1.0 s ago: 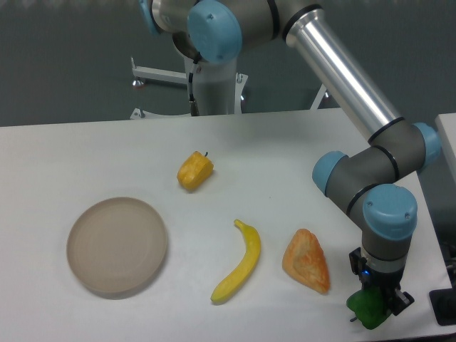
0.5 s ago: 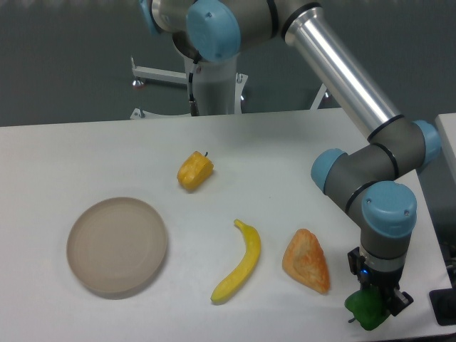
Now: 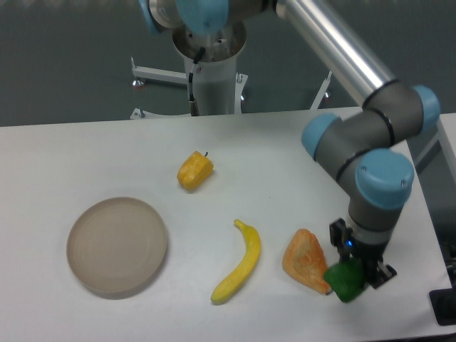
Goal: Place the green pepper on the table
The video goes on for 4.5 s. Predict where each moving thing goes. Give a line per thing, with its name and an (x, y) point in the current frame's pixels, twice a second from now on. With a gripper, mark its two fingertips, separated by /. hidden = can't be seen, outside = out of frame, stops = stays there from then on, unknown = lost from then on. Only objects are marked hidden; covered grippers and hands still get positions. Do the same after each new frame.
green bell pepper: (346, 280) (325, 231) (322, 208) (320, 185) (311, 185) (303, 185) (298, 185) stops
black robot gripper: (343, 264)/(367, 284) (323, 215)/(347, 234) (322, 193)/(343, 212) (321, 172)/(339, 190) (311, 171)/(330, 188) (301, 169)/(321, 186) (300, 169)/(322, 188) (310, 170)/(336, 193) (321, 171)/(350, 198) (326, 171)/(358, 201)

